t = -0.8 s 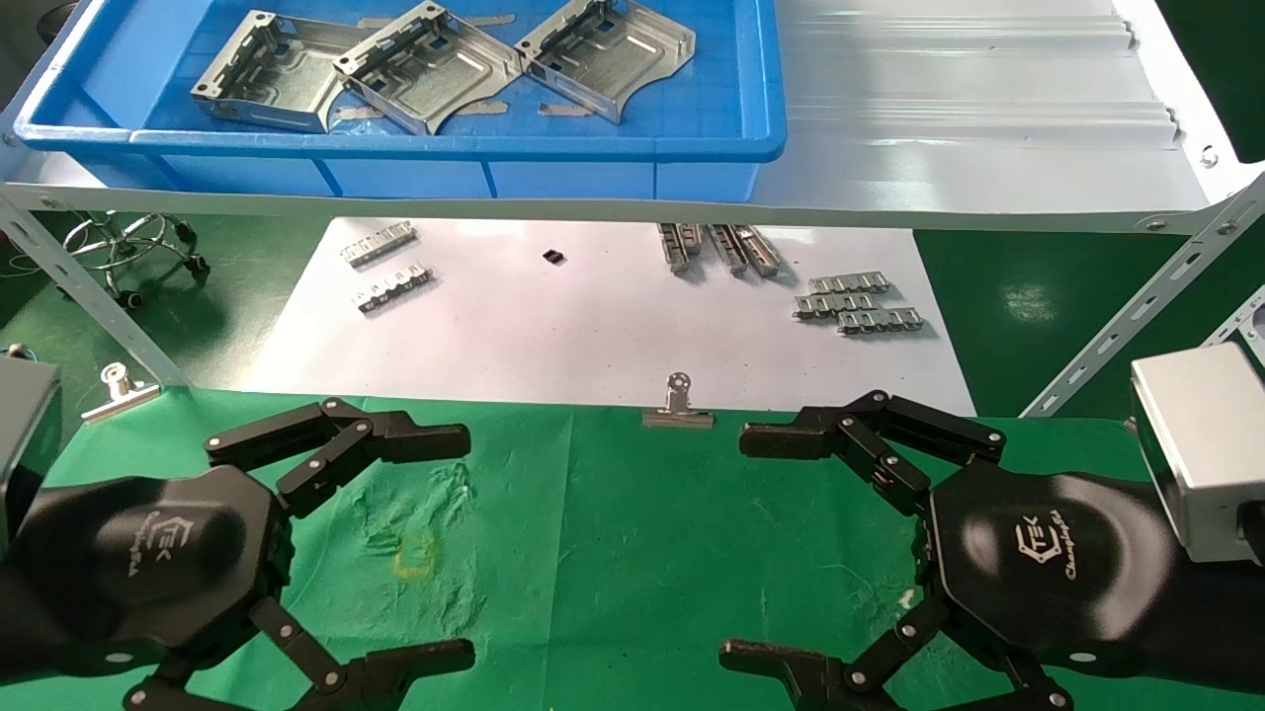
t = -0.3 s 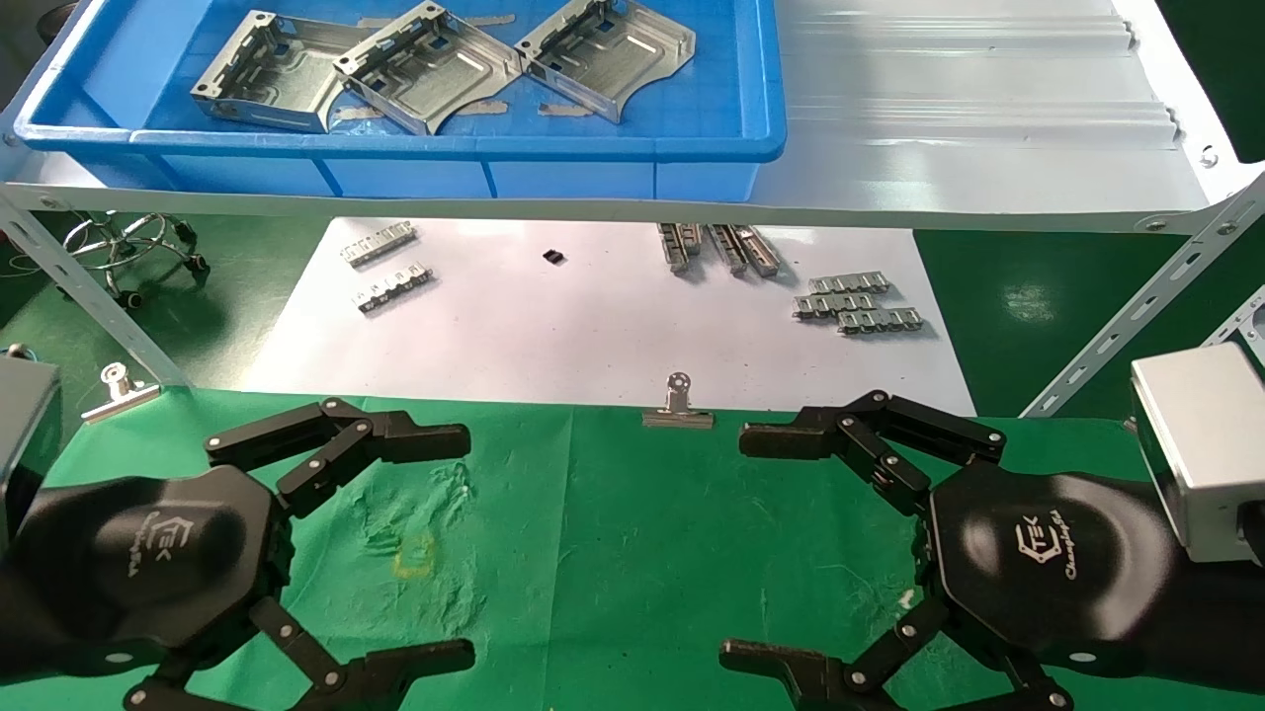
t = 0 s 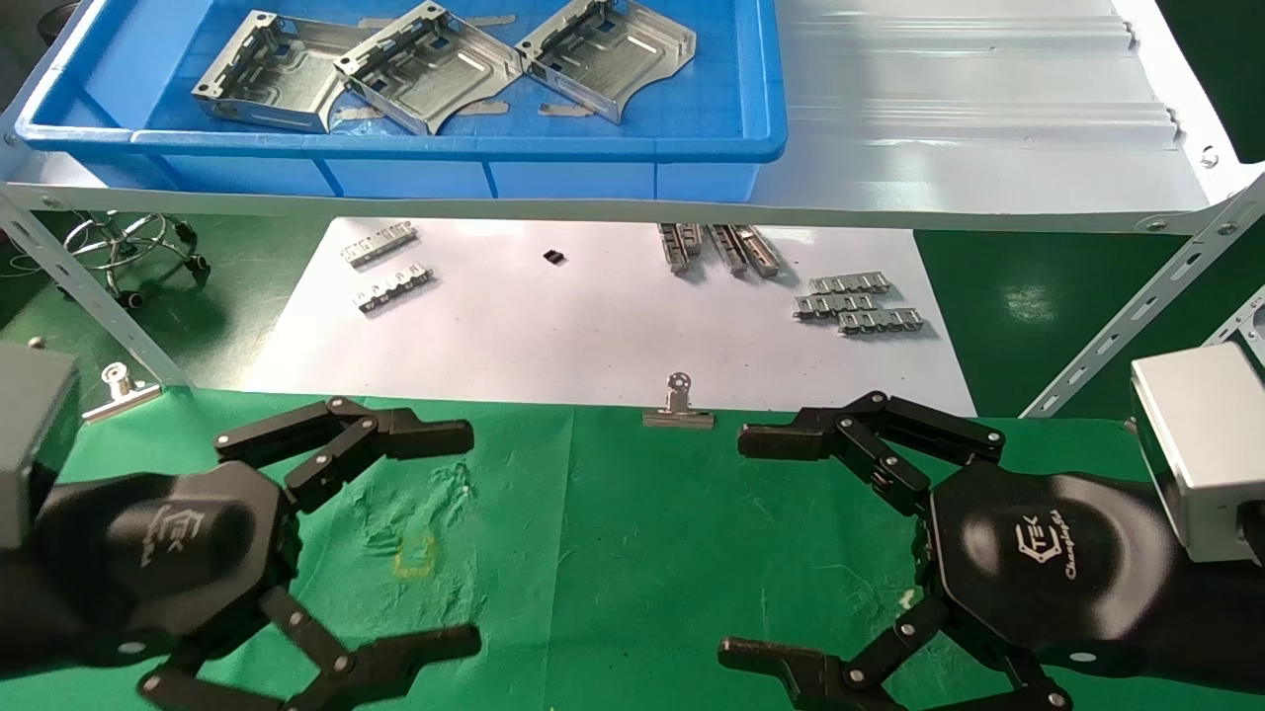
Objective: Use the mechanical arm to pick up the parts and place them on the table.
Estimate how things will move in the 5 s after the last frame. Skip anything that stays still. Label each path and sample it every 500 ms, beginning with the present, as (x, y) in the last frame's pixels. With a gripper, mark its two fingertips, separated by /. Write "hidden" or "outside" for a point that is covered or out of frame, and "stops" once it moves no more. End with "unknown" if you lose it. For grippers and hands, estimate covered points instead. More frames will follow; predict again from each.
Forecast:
silver metal bracket: (279, 71) (279, 71) (279, 71) (279, 71) (279, 71) (279, 71) (280, 71) (279, 52) (276, 21) (296, 30) (345, 233)
robot's left gripper: (449, 574)/(441, 425) (487, 262)/(441, 181) (437, 96)/(371, 56) (370, 36)/(295, 1) (330, 26)/outside (310, 41)/(236, 13) (299, 54)/(248, 35) (273, 32)/(253, 24) outside outside (358, 162)/(350, 141)
robot's right gripper: (672, 660)/(685, 457) (661, 639)/(674, 469) (644, 590)/(653, 504) (642, 556)/(644, 534) stops

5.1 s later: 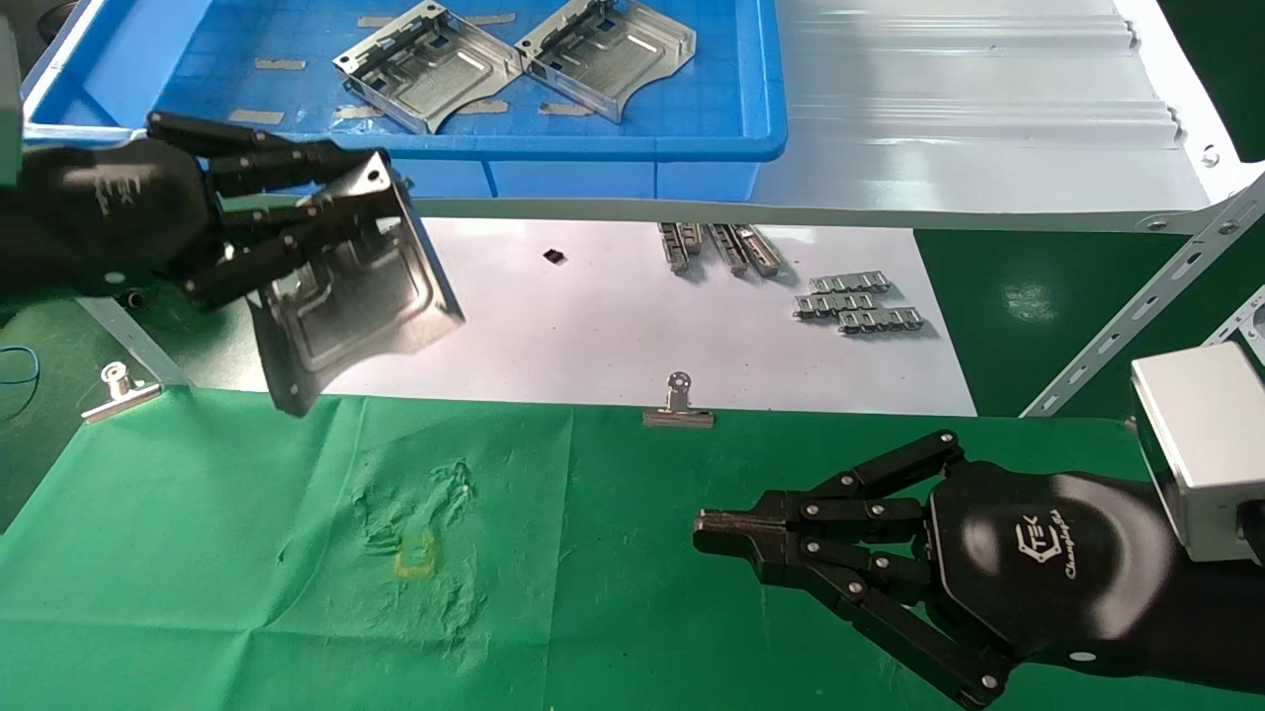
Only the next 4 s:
silver metal bracket: (356, 282) (364, 610) (391, 600) (411, 575) (423, 561) stops
robot's left gripper: (370, 226)/(363, 205) (416, 537)/(419, 516) (435, 560)/(438, 542) (454, 538)/(456, 521) (450, 540)/(455, 510) (440, 558)/(446, 490) (451, 558)/(450, 458) (453, 561)/(446, 441) (442, 593)/(438, 451)
robot's right gripper: (642, 550)/(643, 540) (642, 550)/(643, 540) (642, 550)/(643, 540) (642, 550)/(643, 540) (642, 551)/(643, 541) (641, 551)/(643, 541) (641, 558)/(644, 534) (645, 594)/(653, 502) (660, 639)/(673, 471)

